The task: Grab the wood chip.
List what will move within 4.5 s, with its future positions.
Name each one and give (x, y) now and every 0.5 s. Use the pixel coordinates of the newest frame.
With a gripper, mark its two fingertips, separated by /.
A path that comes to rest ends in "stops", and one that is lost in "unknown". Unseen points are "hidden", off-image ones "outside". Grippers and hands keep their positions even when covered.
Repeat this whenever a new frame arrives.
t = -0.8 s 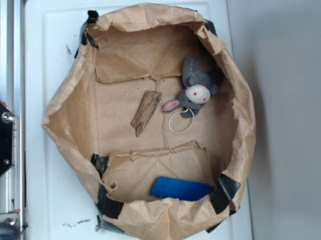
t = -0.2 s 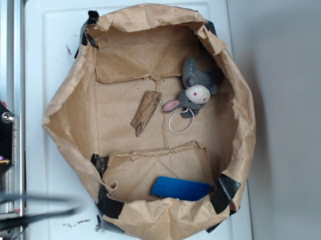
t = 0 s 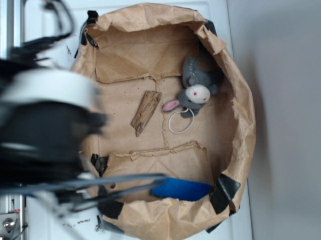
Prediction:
black robot gripper: (65, 137)/(93, 118) (116, 123)/(151, 98) (144, 114)/(183, 85) (141, 114)/(178, 83) (143, 117)/(180, 87) (141, 117)/(175, 90) (132, 119)/(168, 92) (127, 114)/(161, 88) (128, 118)/(161, 92) (131, 120)/(164, 95)

